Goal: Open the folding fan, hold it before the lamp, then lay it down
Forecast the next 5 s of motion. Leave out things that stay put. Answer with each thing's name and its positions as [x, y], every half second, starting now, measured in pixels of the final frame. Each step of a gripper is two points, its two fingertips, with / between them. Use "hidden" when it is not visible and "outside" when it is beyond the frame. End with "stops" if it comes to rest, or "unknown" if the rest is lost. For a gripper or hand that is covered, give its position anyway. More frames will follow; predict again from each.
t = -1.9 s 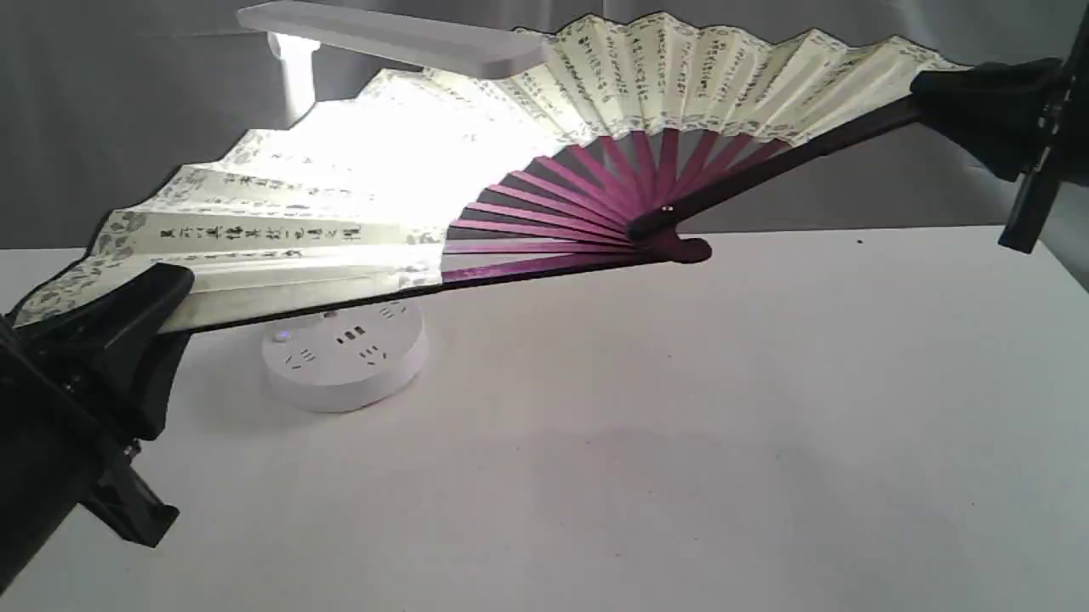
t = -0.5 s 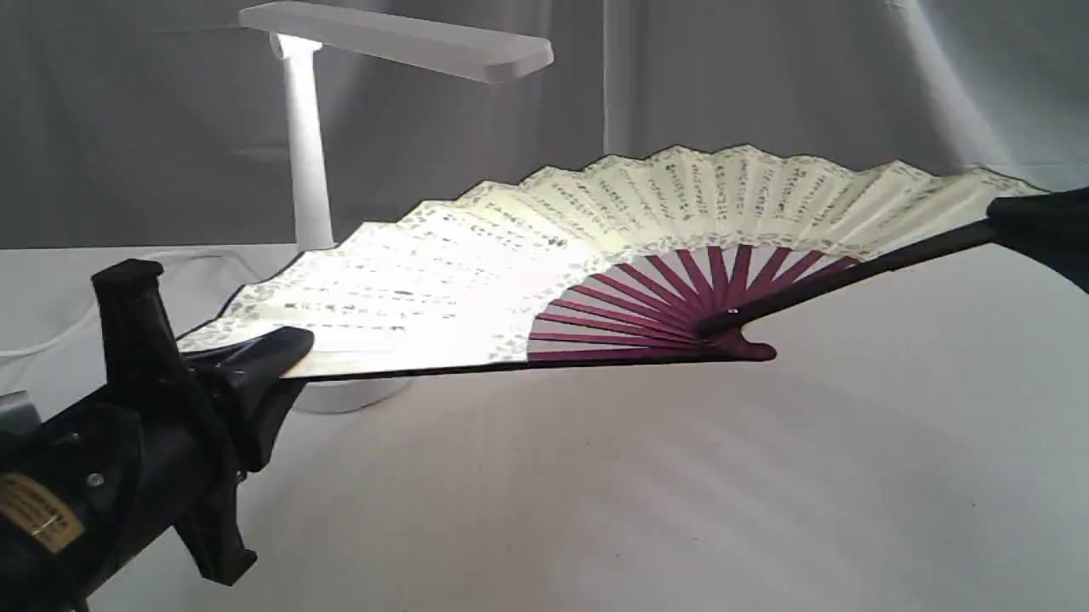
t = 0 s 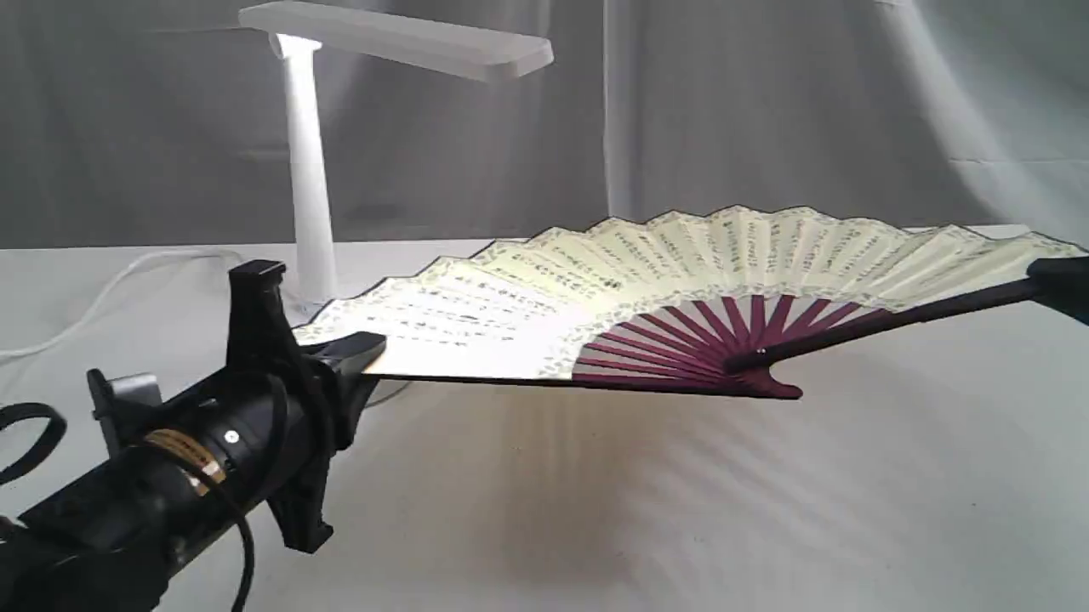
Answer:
cream folding fan with maroon ribs: [682, 306] [701, 352] [710, 368] [716, 385] [721, 404] [724, 409] [726, 405] stops
robot's left gripper: [375, 350]/[375, 347] [399, 386]/[399, 383] [412, 411]/[412, 408] [408, 419]/[404, 389] [405, 446]/[398, 374] [390, 494]/[402, 422] [366, 418]/[390, 356] [299, 444]/[341, 385] [262, 493]/[314, 434] [184, 587]/[256, 533] [130, 546]/[218, 541]
robot's right gripper: [1034, 276]/[1034, 288] [1015, 334]/[1016, 346] [1008, 365]/[1009, 377] [1008, 366]/[1009, 377] [1007, 372]/[1016, 418] [1001, 395]/[1016, 446] [1021, 348]/[1038, 431] [980, 366]/[1003, 457] [997, 366]/[1041, 455] [978, 372]/[1025, 449] [887, 403]/[947, 442]

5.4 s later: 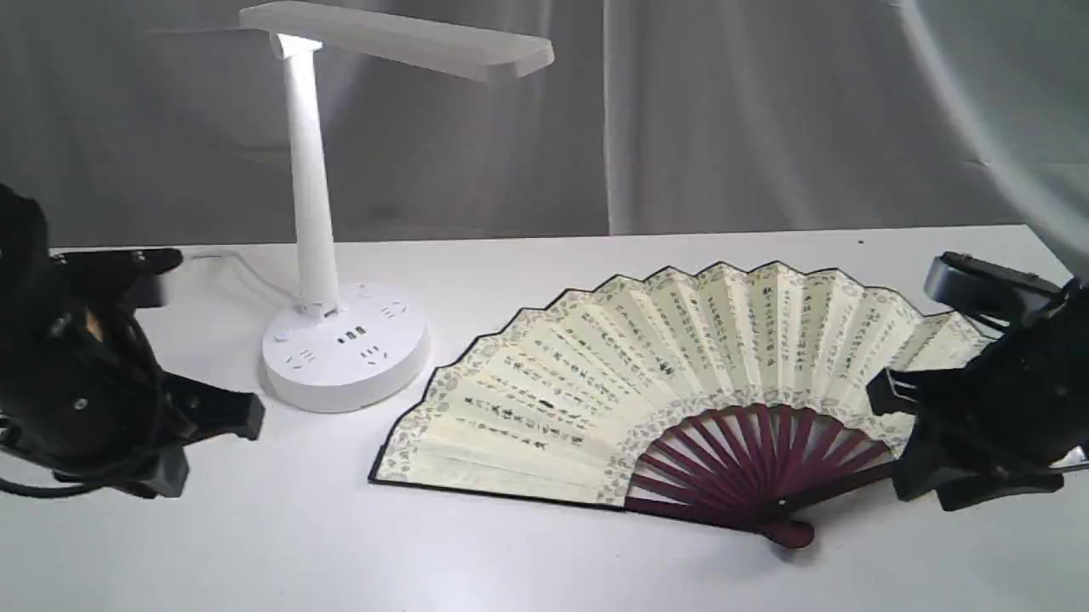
robot's left gripper: [165, 480]/[174, 479] [72, 482]/[72, 482] [67, 481]/[67, 481] [61, 463]/[61, 463] outside outside outside outside outside outside outside
robot's right gripper: [902, 488]/[945, 498] [954, 454]/[986, 457] [1056, 461]/[1057, 461] outside outside outside outside outside outside outside outside

